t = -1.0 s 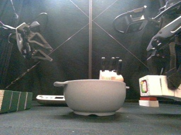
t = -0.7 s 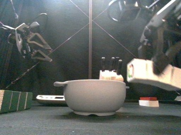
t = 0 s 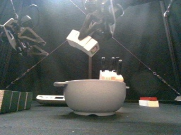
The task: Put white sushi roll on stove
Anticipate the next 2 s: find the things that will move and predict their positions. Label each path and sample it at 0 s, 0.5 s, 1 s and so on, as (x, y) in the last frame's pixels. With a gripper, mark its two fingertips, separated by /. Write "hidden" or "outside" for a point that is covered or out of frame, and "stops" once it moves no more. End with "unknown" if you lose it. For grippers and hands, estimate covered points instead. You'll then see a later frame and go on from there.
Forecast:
white sushi roll: (83, 43) (69, 65) (68, 82) (67, 88) (66, 91)
right gripper: (80, 39)/(87, 43) (66, 63)/(73, 65) (64, 80)/(72, 81) (63, 85)/(73, 86) (61, 85)/(74, 88)

